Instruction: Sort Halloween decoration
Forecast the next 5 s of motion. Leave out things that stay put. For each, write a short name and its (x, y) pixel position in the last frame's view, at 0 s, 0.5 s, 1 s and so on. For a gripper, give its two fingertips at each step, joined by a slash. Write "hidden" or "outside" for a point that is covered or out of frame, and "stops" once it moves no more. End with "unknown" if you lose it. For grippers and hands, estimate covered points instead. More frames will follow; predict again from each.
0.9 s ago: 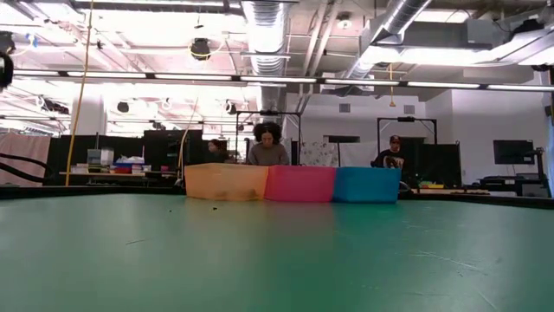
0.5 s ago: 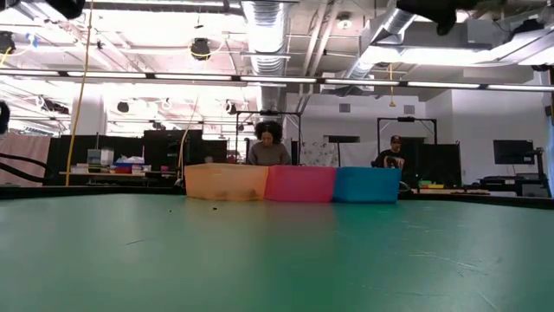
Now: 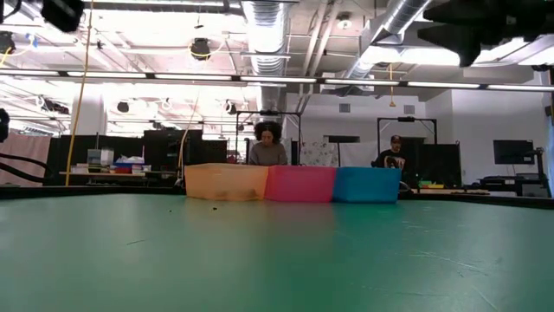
robot's left gripper: outside (70, 28)/(65, 24) (80, 53)/(76, 49) (85, 52)/(81, 48) (83, 60)/(79, 57) stops
robot's right gripper: (418, 15)/(412, 33) (426, 38)/(418, 56) (425, 50)/(419, 71) outside outside outside outside (517, 58)/(472, 70) (530, 118)/(483, 124) stops

